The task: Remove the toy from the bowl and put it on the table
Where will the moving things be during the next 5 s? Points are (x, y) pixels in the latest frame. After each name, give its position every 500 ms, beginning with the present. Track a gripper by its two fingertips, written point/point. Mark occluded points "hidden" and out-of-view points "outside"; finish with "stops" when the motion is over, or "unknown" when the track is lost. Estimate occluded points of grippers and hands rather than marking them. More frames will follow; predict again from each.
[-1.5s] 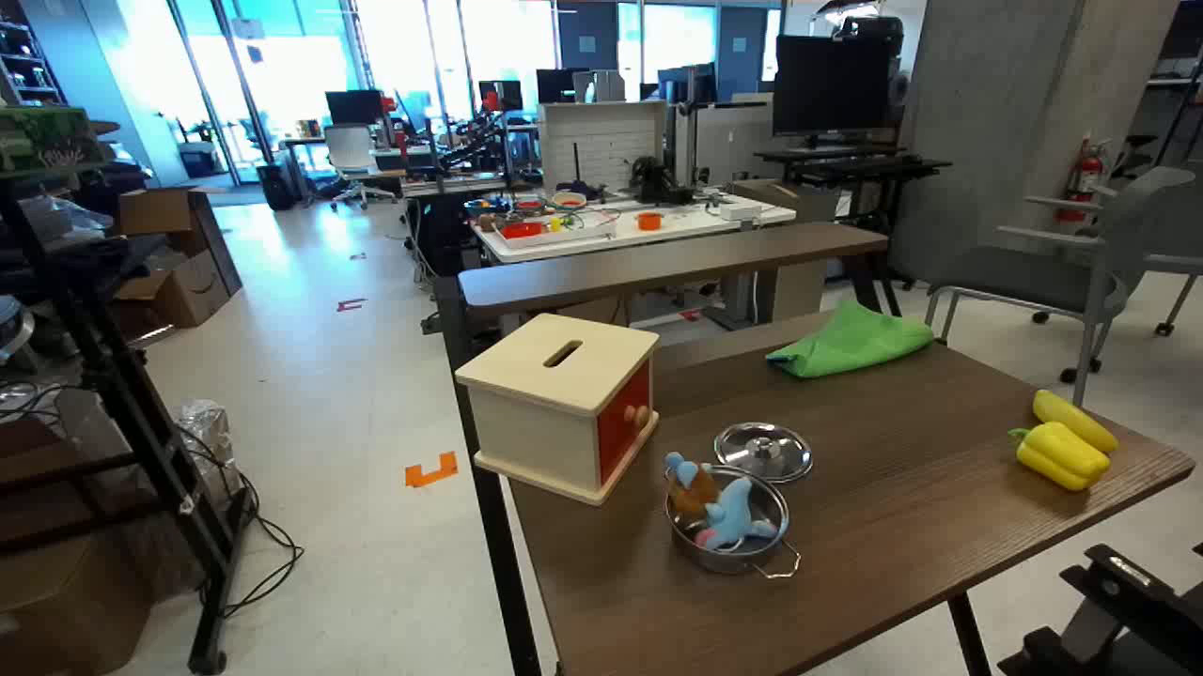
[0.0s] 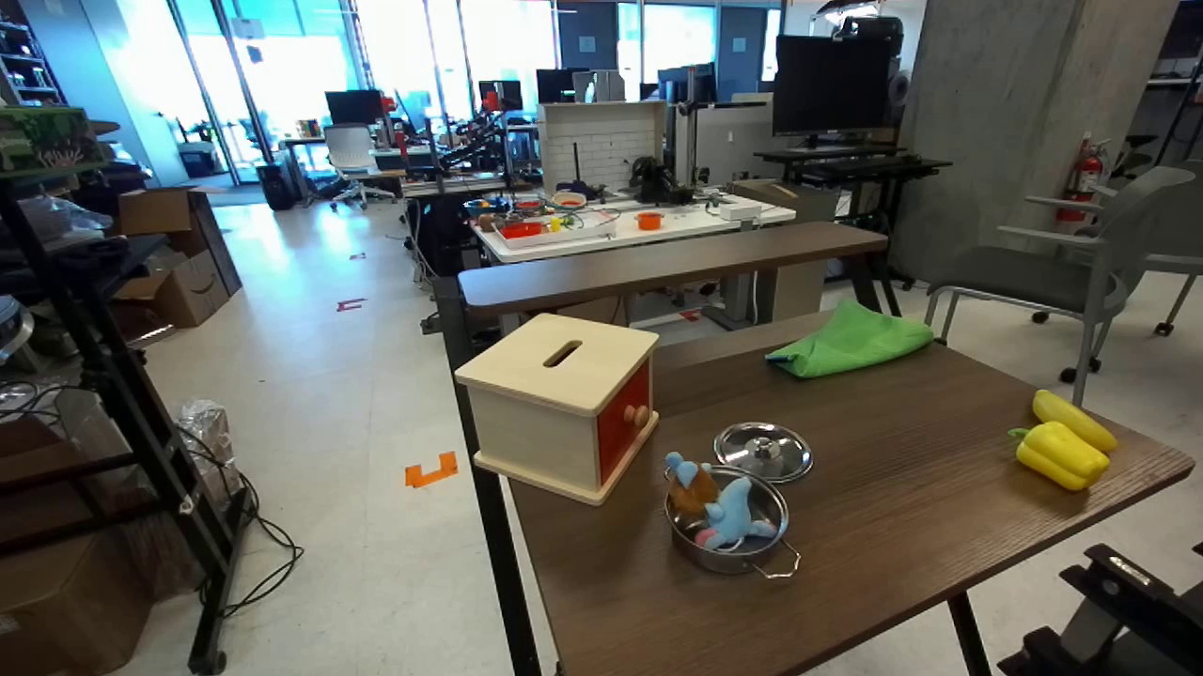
blue and brown plush toy: (716, 503) (716, 503) (716, 503) (716, 503) (716, 503) (716, 503) (716, 503) (716, 502) (716, 502) (712, 458) (718, 399)
black robot gripper: outside outside (857, 182)/(956, 150) (760, 351)/(845, 295) (733, 417)/(810, 357) (706, 484)/(775, 419) (690, 520)/(745, 460) (689, 510)/(724, 470) (688, 500)/(703, 480) (684, 453)/(693, 439) (691, 391)/(700, 378)

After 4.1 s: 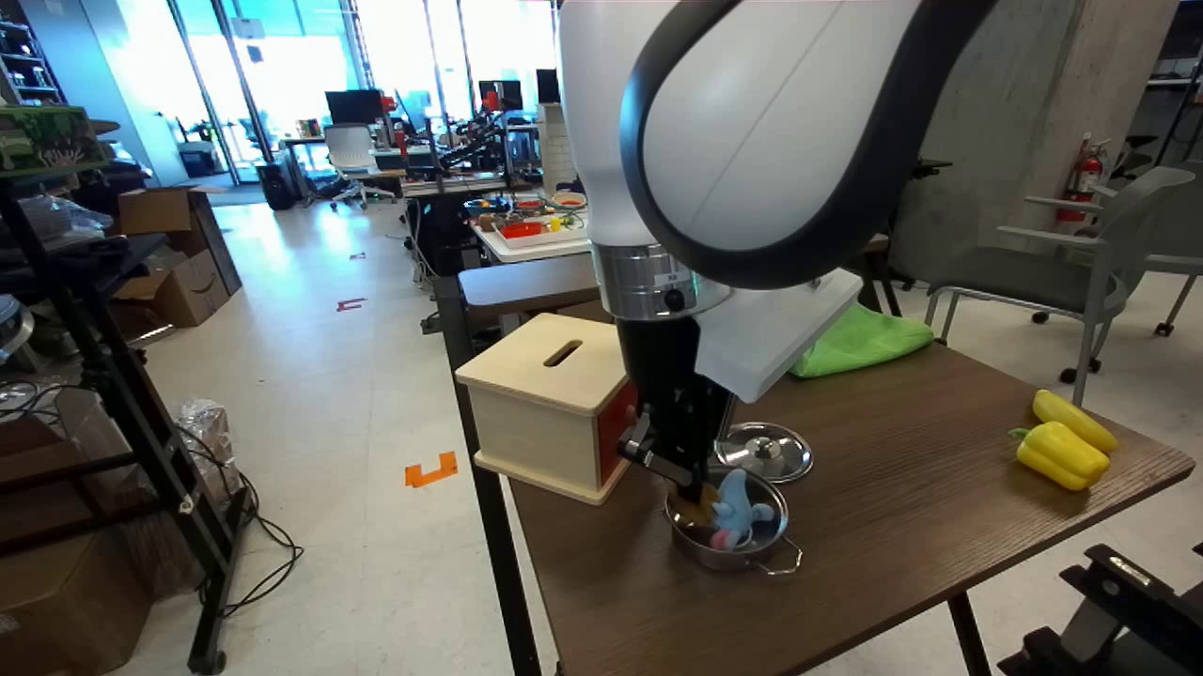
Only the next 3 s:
blue and brown plush toy: (716, 501) (710, 443) (742, 381) (825, 323) (855, 380) (875, 410) (878, 415)
black robot gripper: (688, 498)/(697, 483) (682, 437)/(692, 423) (715, 373)/(725, 361) (801, 314)/(812, 304) (832, 371)/(843, 361) (843, 398)/(862, 385) (823, 396)/(874, 376)

